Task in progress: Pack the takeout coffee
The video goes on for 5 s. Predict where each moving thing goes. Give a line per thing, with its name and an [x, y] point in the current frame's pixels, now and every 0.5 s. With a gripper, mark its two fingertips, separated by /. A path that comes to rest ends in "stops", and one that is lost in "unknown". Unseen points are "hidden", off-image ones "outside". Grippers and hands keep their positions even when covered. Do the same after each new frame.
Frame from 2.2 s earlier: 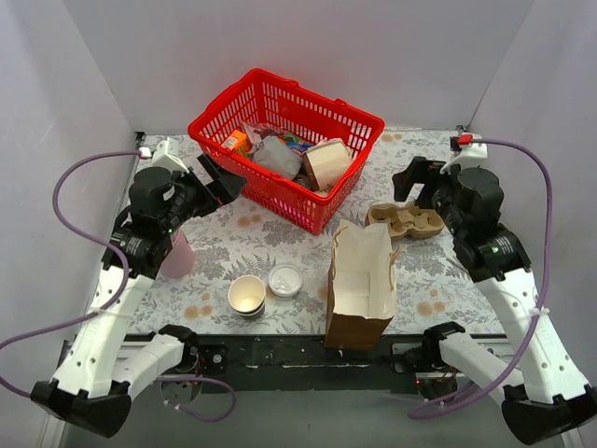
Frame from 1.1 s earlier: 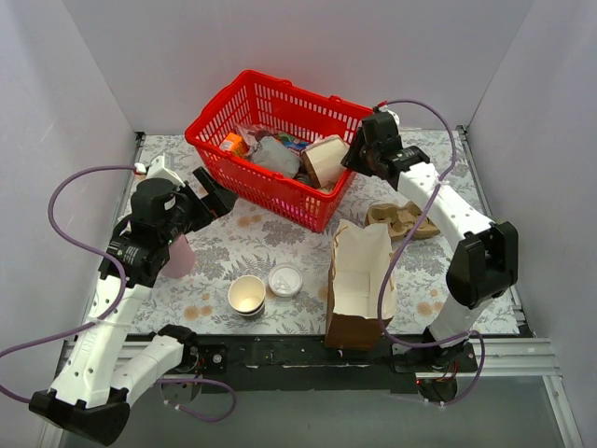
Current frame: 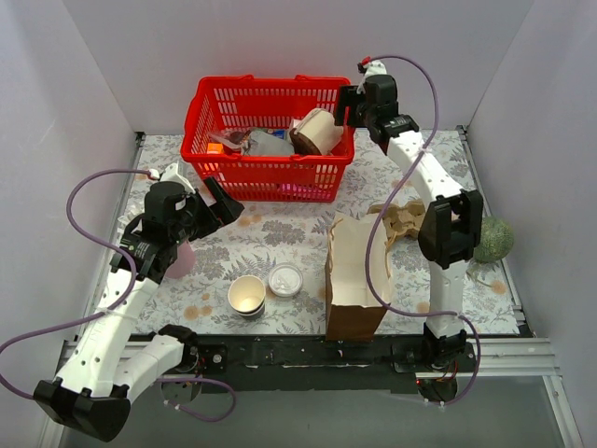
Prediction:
paper coffee cup: [247, 295] [247, 295] [247, 295] [247, 295] [247, 295] [247, 294] [247, 283] [243, 270] [234, 258] stops
paper coffee cup: [248, 299] [248, 299] [248, 299] [248, 299] [248, 299] [248, 298] [248, 287] [245, 275] [236, 262] stops
robot's left gripper: [213, 220]/[242, 205] [217, 234]/[246, 220] [220, 258]/[248, 246] [224, 281]/[243, 274] [230, 283]/[237, 280] [230, 284]/[236, 282] [231, 285]/[232, 284] [225, 271]/[226, 271] [217, 266]/[219, 264] stops
robot's right gripper: [336, 113]/[359, 113] [346, 134]/[375, 122] [285, 222]/[310, 202] [281, 214]/[307, 195] [272, 211]/[298, 191] [278, 224]/[303, 203] [282, 233]/[305, 210] [267, 243]/[288, 224] [257, 249]/[280, 238] [251, 254]/[273, 245] [249, 258]/[271, 250]

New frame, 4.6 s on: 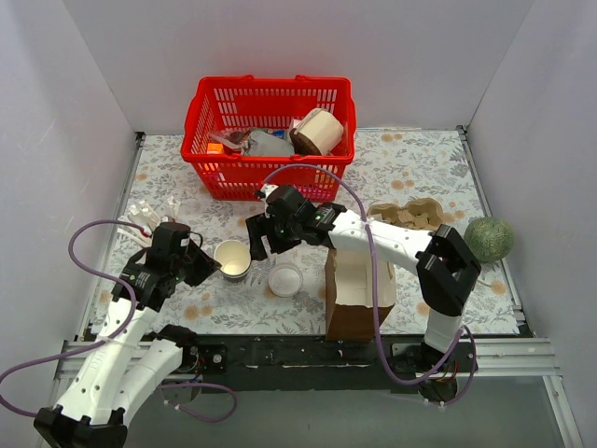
paper coffee cup: [232, 259] [231, 261] [233, 259] [230, 245] [229, 242] [230, 243] [235, 289] [233, 284] stops
paper coffee cup: [234, 262] [232, 265] [235, 264] [237, 259] [241, 255] [244, 251] stops
brown paper bag: [359, 277] [359, 277] [359, 277] [359, 277] [359, 277] [359, 277] [359, 277] [359, 277] [359, 277] [354, 277] [344, 276]
robot's left gripper: [219, 265]/[220, 264] [219, 267]/[220, 266] [218, 267]/[219, 266] [215, 250]/[216, 249] [210, 221]/[211, 220] [214, 250]/[215, 249] [219, 297]/[221, 296] [218, 292]/[220, 291] [204, 292]/[227, 271] [190, 268]/[218, 244] [189, 268]/[218, 244]
robot's right gripper: [250, 257]/[272, 247] [249, 258]/[271, 250] [249, 246]/[269, 236] [247, 246]/[267, 236] [262, 238]/[282, 225] [273, 238]/[294, 224] [274, 236]/[296, 222] [268, 253]/[287, 238] [269, 270]/[287, 255] [265, 285]/[279, 273] [260, 285]/[270, 276]

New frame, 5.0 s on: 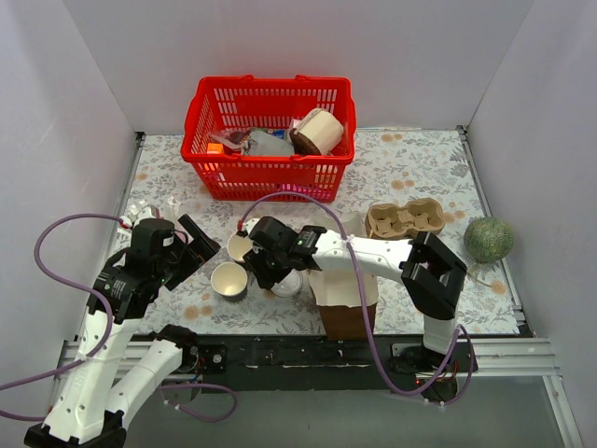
brown paper bag: [343, 276] [345, 274] [367, 271] [382, 269] stops
robot's right gripper: [260, 285]/[270, 276] [264, 275]/[276, 266] [310, 276]/[327, 266] [326, 261]/[342, 253] [272, 277]/[284, 267] [269, 288]/[276, 280] [269, 286]/[273, 282] [270, 286]/[273, 283] [271, 285]/[271, 285] [271, 275]/[271, 275] [267, 283]/[271, 279]

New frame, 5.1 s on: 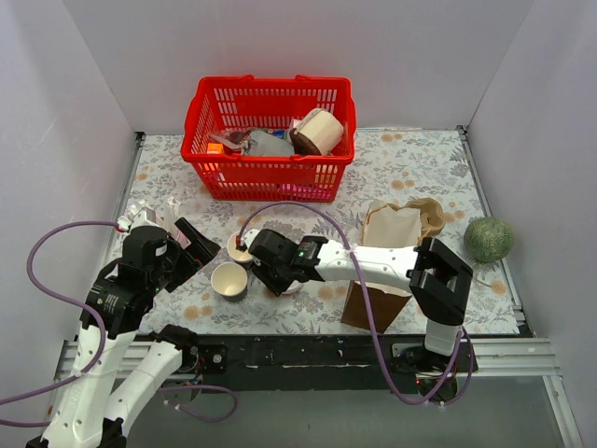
white plastic cup lid: [285, 277] [285, 276] [285, 275] [270, 231] [278, 232] [270, 235] [261, 237] [252, 234] [246, 249] [245, 250] [242, 253]
robot's left gripper: [190, 267]/[218, 244] [190, 267]/[218, 244] [198, 262]/[225, 241] [236, 228]/[251, 230] [251, 220]/[258, 234] [261, 222]/[262, 231] [259, 227]/[259, 230] [249, 222]/[251, 222] [243, 240]/[245, 238] [242, 241]/[243, 239] [238, 241]/[239, 240]
robot's right gripper: [270, 289]/[275, 282] [275, 284]/[275, 284] [268, 272]/[268, 272] [277, 220]/[277, 220] [295, 225]/[295, 225] [283, 220]/[283, 220] [278, 217]/[277, 217] [290, 186]/[293, 186] [267, 243]/[280, 236] [258, 246]/[268, 243] [253, 251]/[256, 250]

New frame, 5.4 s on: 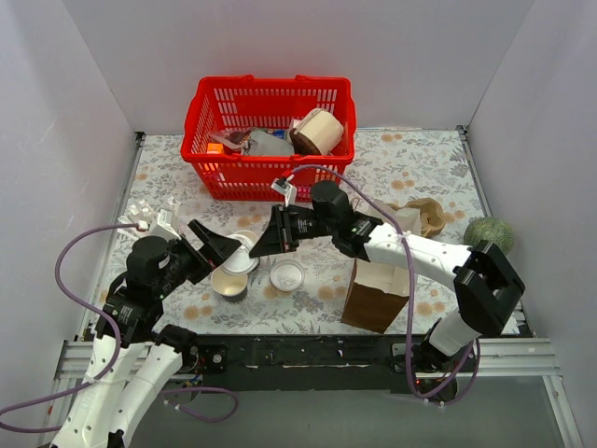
white plastic cup lid: [239, 255] [235, 266] [232, 275] [229, 282] [229, 281] [229, 281] [230, 279] [230, 277] stops
brown paper bag: [382, 269] [380, 268] [377, 267] [374, 267] [370, 265] [364, 264] [361, 263] [361, 263] [360, 262] [358, 262] [374, 265]
robot's left gripper: [219, 258]/[239, 241] [196, 278]/[219, 252] [203, 289]/[225, 263] [205, 295]/[227, 269] [206, 295]/[227, 268] [209, 292]/[230, 265] [209, 292]/[230, 265] [213, 290]/[230, 265] [219, 288]/[232, 269] [205, 289]/[225, 261] [206, 291]/[225, 264]
robot's right gripper: [250, 253]/[251, 252] [243, 270]/[245, 270] [243, 274]/[246, 274] [242, 273]/[250, 273] [238, 272]/[251, 271] [233, 272]/[249, 269] [237, 270]/[246, 268] [238, 269]/[246, 268] [237, 269]/[246, 268] [235, 267]/[247, 264] [229, 265]/[243, 261]

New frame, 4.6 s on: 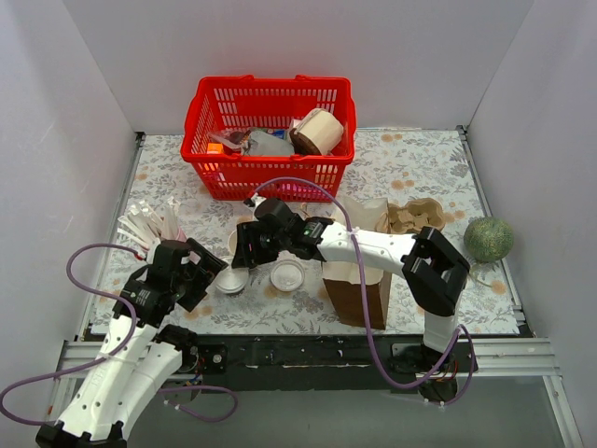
paper coffee cup: [230, 278] [230, 278] [230, 277] [228, 274] [234, 267] [243, 261] [250, 259] [253, 260] stops
paper coffee cup: [244, 246] [245, 246] [245, 244] [246, 240] [248, 237] [252, 233] [254, 230] stops
white plastic cup lid: [230, 274] [230, 274] [230, 274] [232, 270] [242, 265] [253, 259] [259, 256] stops
brown paper bag: [357, 262] [378, 266] [381, 266] stops
robot's left gripper: [204, 291]/[225, 263] [206, 292]/[225, 265] [206, 286]/[224, 258] [203, 275]/[221, 246] [204, 275]/[221, 246] [216, 279]/[233, 254] [221, 272]/[239, 248] [230, 264]/[250, 243] [235, 263]/[256, 247] [242, 263]/[254, 255] [241, 262]/[249, 256]
robot's right gripper: [233, 265]/[246, 262] [230, 266]/[243, 262] [231, 265]/[239, 262] [232, 260]/[238, 258] [244, 254]/[248, 254] [258, 248]/[261, 248] [263, 246]/[269, 246] [261, 247]/[271, 247] stops

